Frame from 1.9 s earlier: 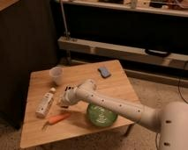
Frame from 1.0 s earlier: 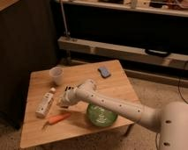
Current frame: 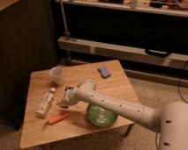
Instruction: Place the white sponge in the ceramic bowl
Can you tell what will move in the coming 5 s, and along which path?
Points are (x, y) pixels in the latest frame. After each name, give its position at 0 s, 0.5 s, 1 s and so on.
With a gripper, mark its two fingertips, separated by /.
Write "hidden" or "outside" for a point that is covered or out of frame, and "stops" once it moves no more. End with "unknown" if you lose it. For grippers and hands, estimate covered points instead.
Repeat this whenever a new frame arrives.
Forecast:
robot's right gripper: (58, 104)/(56, 103) (62, 101)/(60, 101) (83, 97)/(81, 97) (103, 98)/(101, 96) (104, 97)/(102, 96) (118, 83)/(117, 83) (127, 73)/(122, 72) (127, 72)/(123, 71) (124, 69)/(120, 69) (126, 67)/(122, 67) (122, 70)/(118, 70)

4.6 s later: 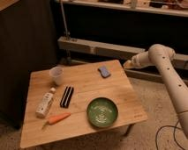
robot's right gripper: (125, 68)/(121, 68) (120, 69)/(118, 70) (118, 66)/(112, 68) (120, 65)/(106, 68) (120, 67)/(107, 70) (117, 69)/(104, 74) (113, 69)/(101, 75) (113, 69)/(101, 75) (113, 68)/(101, 76) (109, 67)/(98, 75) (108, 67)/(97, 75)

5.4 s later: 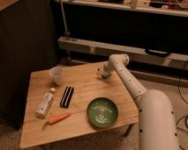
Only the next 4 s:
gray-white sponge: (104, 72) (104, 72) (103, 73) (103, 74) (105, 74) (107, 76) (107, 84) (105, 98) (104, 107)
robot's right gripper: (109, 67)/(97, 74) (108, 68)/(96, 75) (105, 70)/(98, 75) (104, 71)/(99, 75) (106, 73)/(101, 76) (109, 70)/(104, 75) (107, 82)/(102, 87) (107, 98)/(102, 104) (104, 102)/(97, 115)

